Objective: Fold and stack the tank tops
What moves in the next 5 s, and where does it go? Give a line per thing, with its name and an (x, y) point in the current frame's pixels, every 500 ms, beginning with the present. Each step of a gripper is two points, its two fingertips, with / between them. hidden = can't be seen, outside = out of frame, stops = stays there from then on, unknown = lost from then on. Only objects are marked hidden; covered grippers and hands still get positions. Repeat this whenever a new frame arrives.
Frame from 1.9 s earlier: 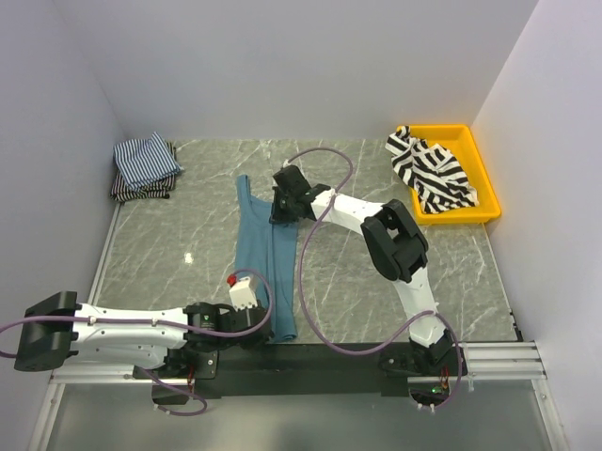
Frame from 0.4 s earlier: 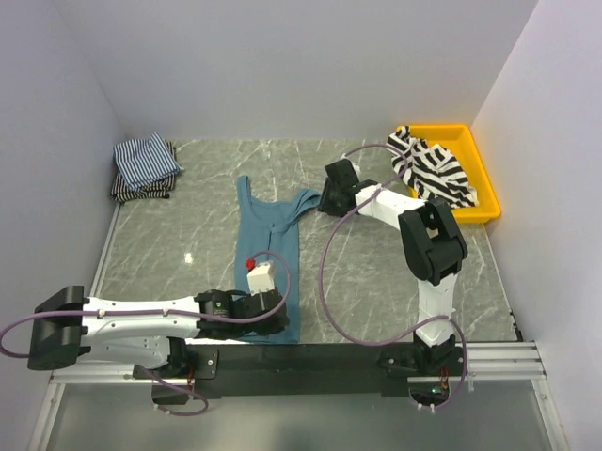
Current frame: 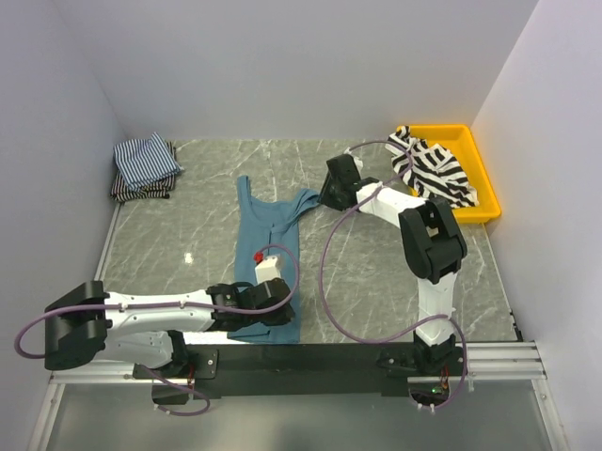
teal tank top: (270, 263) (270, 263) (274, 263) (278, 265) stops
robot's left gripper: (293, 314)/(294, 314) (289, 319)/(289, 319) (294, 321)/(295, 321) (296, 327)/(297, 327) (291, 330)/(291, 330) (289, 330)/(289, 330) stops
robot's right gripper: (320, 201)/(327, 204) (318, 202)/(322, 203) (324, 186)/(324, 186) (308, 179)/(308, 179) (308, 194)/(318, 193) (293, 177)/(308, 176) (300, 191)/(315, 189) (304, 192)/(312, 191) (318, 191)/(318, 191) (327, 187)/(327, 187) (321, 184)/(321, 184)

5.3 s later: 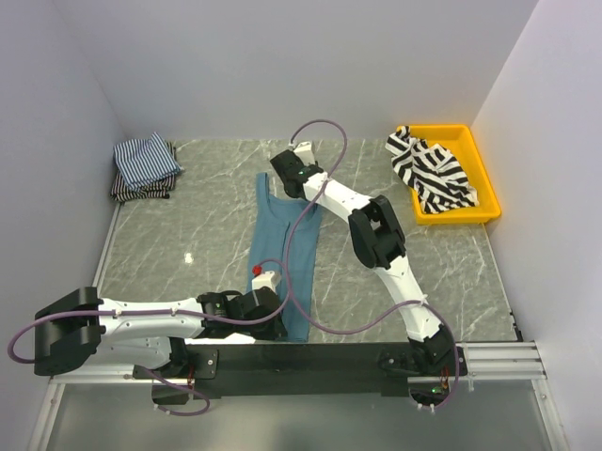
robot's left gripper: (286, 334)/(286, 334) (284, 334)/(284, 334) (285, 319)/(286, 319) (282, 206)/(292, 203) (293, 191)/(308, 188) (299, 183)/(315, 180) (302, 187)/(313, 185) (310, 179)/(310, 179) (301, 180)/(302, 180) (298, 172)/(299, 171) (290, 163)/(290, 163)
robot's right gripper: (315, 189)/(321, 189) (301, 192)/(313, 190) (301, 177)/(314, 178) (326, 189)/(338, 193) (333, 196)/(345, 201) (343, 207)/(354, 212) (344, 205)/(355, 211) (329, 223)/(340, 227) (301, 254)/(313, 255) (283, 298)/(295, 297) (281, 302)/(293, 302)

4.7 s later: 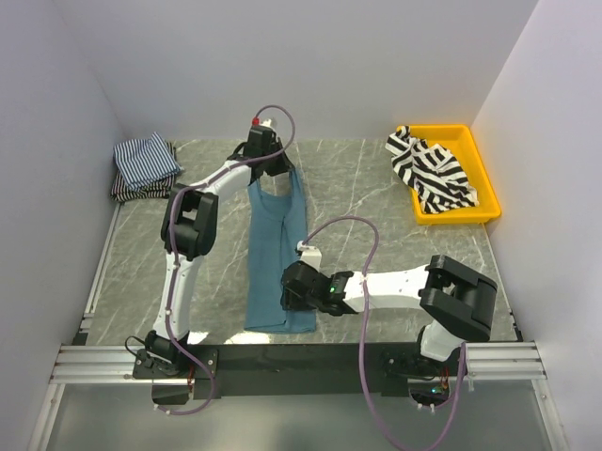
teal tank top: (277, 255) (277, 254) (279, 257) (279, 257) (279, 257) (279, 257) (279, 257) (279, 257) (278, 261) (277, 264) (278, 270)
robot's left gripper: (293, 168)/(293, 168) (291, 166)/(291, 166) (282, 161)/(293, 156) (254, 194)/(265, 185) (228, 305)/(241, 296) (232, 324)/(246, 315) (241, 325)/(255, 317) (247, 325)/(251, 323) (246, 328)/(246, 328) (244, 331)/(244, 331) (242, 335)/(242, 335)
robot's right gripper: (282, 302)/(294, 301) (280, 301)/(292, 301) (287, 296)/(302, 296) (317, 283)/(331, 286) (317, 321)/(331, 323) (301, 332)/(314, 334) (299, 333)/(312, 336) (300, 332)/(312, 336) (306, 332)/(319, 336) (296, 337)/(306, 340) (313, 343)/(313, 343)

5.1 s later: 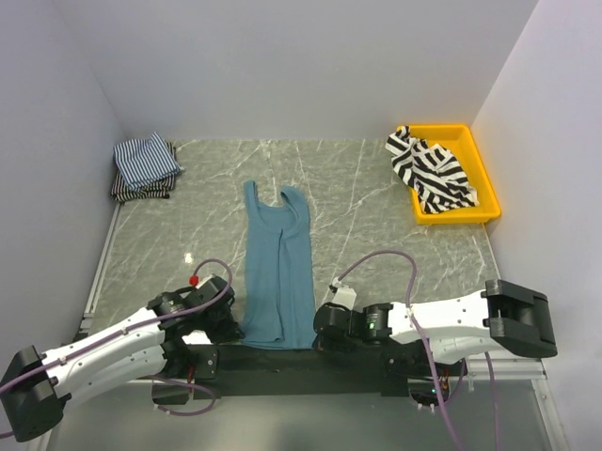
teal tank top: (278, 271) (282, 264) (279, 249) (280, 242) (279, 239) (280, 234) stops
robot's left gripper: (242, 336)/(242, 336) (252, 317)/(252, 317) (250, 263)/(250, 263) (258, 239)/(258, 239) (257, 237)/(257, 237) (260, 225)/(260, 225) (260, 219)/(260, 219) (253, 227)/(262, 220) (246, 211)/(254, 205) (238, 273)/(254, 260) (243, 272)/(256, 261)
robot's right gripper: (316, 345)/(316, 345) (319, 320)/(319, 320) (305, 259)/(305, 259) (304, 242)/(304, 242) (302, 233)/(304, 233) (304, 226)/(305, 226) (304, 219)/(304, 219) (297, 215)/(306, 216) (291, 218)/(300, 219) (307, 263)/(319, 264) (304, 271)/(316, 274)

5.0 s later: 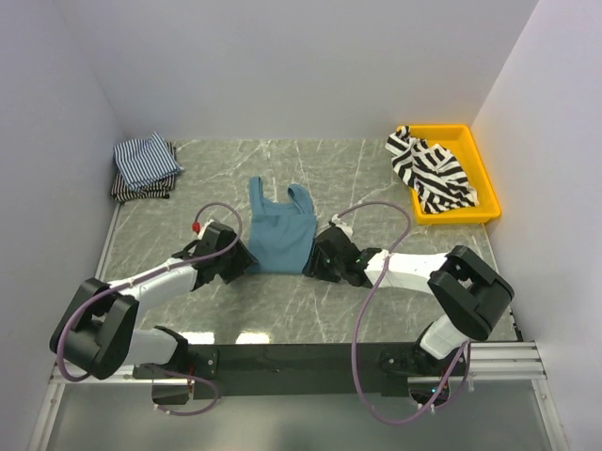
teal tank top: (281, 231) (281, 232) (286, 260) (287, 290) (282, 266) (284, 241) (288, 218) stops
robot's left gripper: (243, 272)/(256, 261) (250, 266)/(251, 264) (260, 293)/(260, 293) (248, 328)/(248, 328) (245, 256)/(245, 256) (261, 197)/(261, 197) (259, 180)/(273, 167) (245, 204)/(255, 194) (251, 223)/(263, 214) stops
robot's right gripper: (304, 271)/(316, 274) (308, 271)/(308, 271) (308, 296)/(308, 296) (312, 335)/(312, 335) (315, 269)/(315, 269) (327, 220)/(327, 220) (328, 206)/(338, 210) (301, 215)/(313, 217) (301, 231)/(313, 232) (298, 235)/(309, 237) (309, 245)/(309, 245)

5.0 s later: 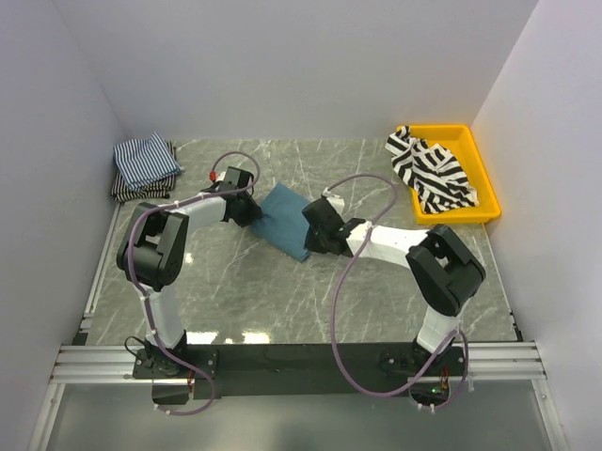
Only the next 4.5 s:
teal tank top: (286, 222) (286, 224) (286, 224) (286, 224) (288, 224) (288, 224) (289, 221) (282, 205) (237, 178) (199, 167)
robot's left gripper: (253, 221)/(259, 216) (250, 220)/(263, 211) (242, 208)/(256, 195) (245, 224)/(260, 212) (252, 248)/(267, 233) (267, 248)/(280, 232) (273, 238)/(280, 229) (260, 209)/(261, 209) (216, 178)/(217, 178) (176, 158)/(177, 158)
robot's right gripper: (309, 245)/(309, 245) (304, 247)/(313, 250) (304, 214)/(310, 216) (313, 241)/(314, 241) (312, 242)/(315, 243) (311, 235)/(319, 237) (299, 240)/(307, 241) (300, 236)/(308, 237) (301, 240)/(309, 240) (297, 242)/(305, 242)

